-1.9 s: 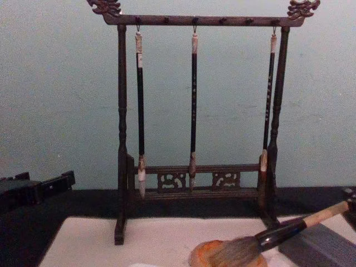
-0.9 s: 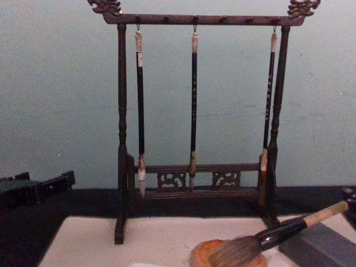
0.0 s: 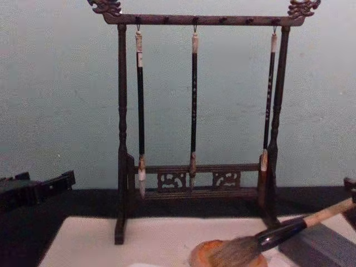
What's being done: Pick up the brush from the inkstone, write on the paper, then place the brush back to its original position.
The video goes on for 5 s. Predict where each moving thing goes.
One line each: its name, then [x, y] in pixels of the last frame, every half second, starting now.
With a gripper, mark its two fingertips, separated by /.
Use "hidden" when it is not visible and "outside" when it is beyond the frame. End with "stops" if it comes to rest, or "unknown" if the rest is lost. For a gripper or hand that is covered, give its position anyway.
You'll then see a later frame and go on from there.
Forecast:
right gripper: [355, 195]/[348, 184] outside outside outside outside outside outside outside outside [355, 206]/[349, 181] [355, 207]/[346, 180]

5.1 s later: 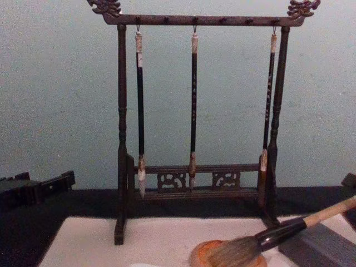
large calligraphy brush with wooden handle: [288, 229] [288, 229] [288, 227] [287, 223] [287, 220] [264, 224] [241, 228] [219, 232] [220, 237] [244, 236] [241, 235]
right gripper: [355, 207]/[346, 180] [355, 203]/[350, 185] [355, 195]/[351, 183] [353, 186]/[350, 178] [352, 176]/[349, 172] [324, 172]/[324, 168] [297, 168]/[299, 163] [269, 164]/[274, 159] [265, 166]/[271, 161] [287, 163]/[293, 159] [279, 159]/[285, 155]

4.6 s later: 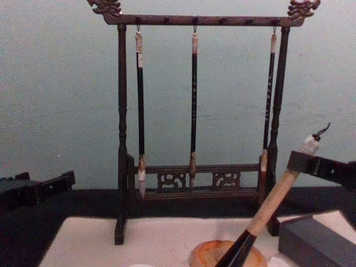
large calligraphy brush with wooden handle: [250, 235] [239, 234] [228, 234] [222, 234] [244, 236] [260, 219] [247, 207] [230, 234] [251, 239] [291, 229] [288, 186]
right gripper: [293, 162]/[299, 158] [275, 158]/[282, 154] [257, 154]/[265, 150] [245, 152]/[254, 148] [268, 155]/[277, 151] [292, 136]/[301, 132] [286, 121]/[294, 117] [264, 149]/[273, 145] [288, 157]/[296, 153] [334, 148]/[341, 145] [347, 106]/[353, 105]

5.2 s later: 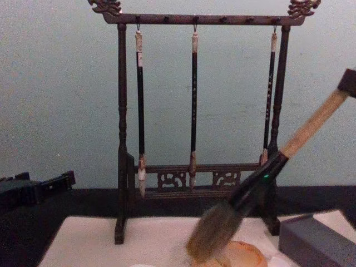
large calligraphy brush with wooden handle: [278, 161] [275, 158] [279, 179] [286, 195] [291, 208] [292, 216] [291, 219] [291, 223] [290, 225] [288, 227] [288, 228]
right gripper: [345, 82]/[350, 81] [338, 96]/[343, 95] [341, 127]/[345, 125] [346, 150]/[350, 147] [351, 166]/[353, 163] [352, 176]/[354, 172] [353, 183]/[353, 179] [354, 189]/[352, 185] [355, 197]/[350, 183] [355, 202]/[349, 177] outside

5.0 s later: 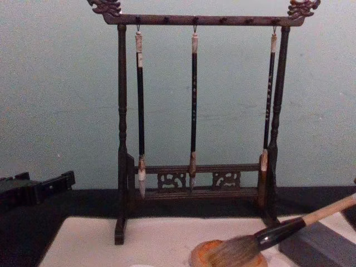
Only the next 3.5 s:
right gripper: outside outside outside [352, 152]/[355, 131] [327, 182]/[350, 154] [306, 208]/[345, 174] stops

